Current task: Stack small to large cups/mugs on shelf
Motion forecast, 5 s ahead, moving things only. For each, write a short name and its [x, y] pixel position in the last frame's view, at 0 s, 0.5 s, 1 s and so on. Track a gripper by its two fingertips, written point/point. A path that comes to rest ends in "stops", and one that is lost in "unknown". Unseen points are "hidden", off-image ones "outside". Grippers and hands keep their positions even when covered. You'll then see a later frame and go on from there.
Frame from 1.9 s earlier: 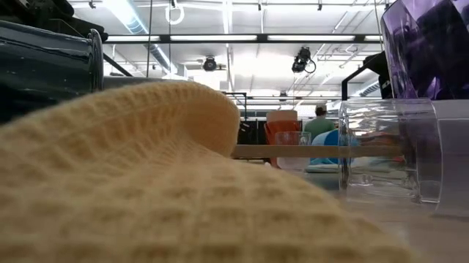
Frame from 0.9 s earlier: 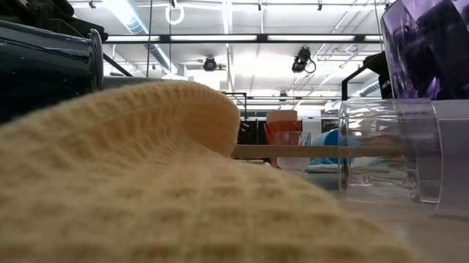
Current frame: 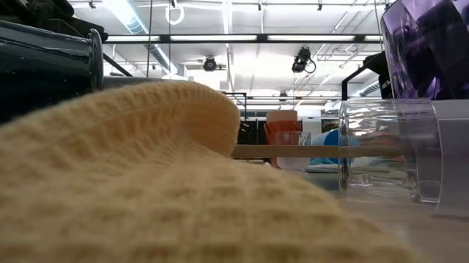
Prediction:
robot's left gripper: [108, 37]/[104, 32] [108, 37]/[104, 32] [107, 37]/[104, 32] [107, 37]/[104, 32] [108, 18]/[104, 14] outside outside outside outside outside outside
robot's right gripper: [363, 57]/[361, 59] [363, 52]/[361, 55] outside outside outside outside outside outside outside outside outside

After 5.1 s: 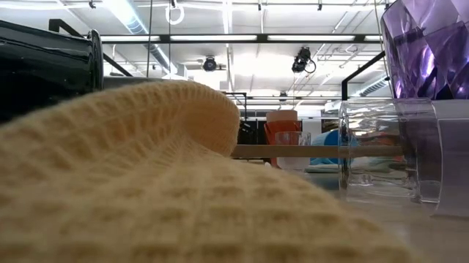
pale pink cup: [282, 137] [282, 137] [282, 137] [282, 137] [282, 137] [282, 137] [282, 137] [283, 136] [283, 134] [279, 124] [281, 123]
translucent red cup: [283, 145] [283, 145] [283, 145] [283, 145] [283, 145] [283, 145] [283, 145] [283, 145] [282, 142] [277, 133] [279, 131]
robot's right gripper: outside outside outside [287, 76]/[289, 79] [279, 93]/[288, 101] [277, 108]/[288, 115] [278, 111]/[286, 115] [283, 118]/[291, 121] [286, 121]/[287, 121] [284, 113]/[284, 113] [286, 111]/[287, 111]

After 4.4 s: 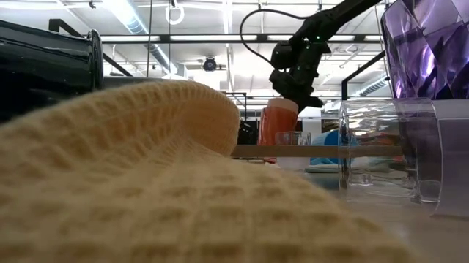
pale pink cup: [278, 124] [280, 123] [282, 122] [287, 136] [285, 134] [282, 124] [282, 115] [282, 104] [281, 77] [283, 53] [296, 75]
translucent red cup: [276, 133] [278, 131] [281, 130] [288, 144] [284, 145] [281, 145] stops
robot's right gripper: [285, 117]/[285, 117] [284, 110]/[285, 110] [288, 112]/[289, 113] [287, 112]/[291, 114] [291, 113]/[291, 114] [290, 109]/[290, 109] [292, 97]/[292, 97] [289, 88]/[289, 88] [289, 57]/[289, 57] [284, 38]/[284, 38] [293, 62]/[293, 62]

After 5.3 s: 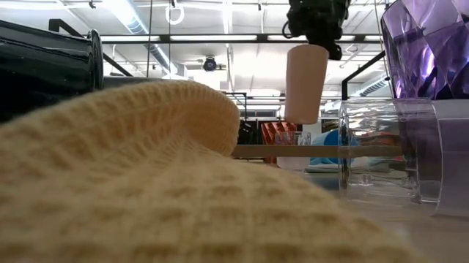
pale pink cup: [305, 84] [311, 94] [319, 104] [325, 110] [328, 110] [330, 111] stops
robot's right gripper: [306, 66]/[306, 66] [306, 77]/[306, 77] [314, 80]/[314, 80] [320, 88]/[320, 88] [319, 87]/[320, 88] [319, 85]/[320, 88] [313, 77]/[314, 80] [313, 76]/[315, 80] [302, 43]/[303, 48] [318, 13]/[316, 20] [317, 17]/[316, 22]

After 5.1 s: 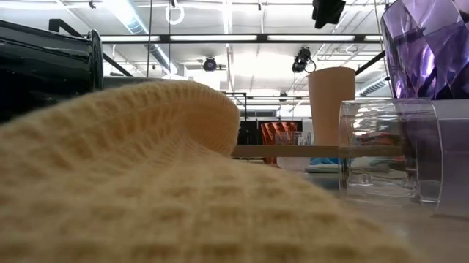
robot's left gripper: outside outside outside [266, 53]/[269, 47] [263, 84]/[269, 79] [263, 107]/[274, 100] [267, 104]/[279, 99] [262, 117]/[274, 113] [267, 114]/[277, 111] [279, 106]/[289, 103] [262, 109]/[275, 108]
robot's right gripper: [317, 16]/[316, 22] [310, 20]/[309, 25] [309, 19]/[309, 24] [312, 1]/[312, 7] outside stops

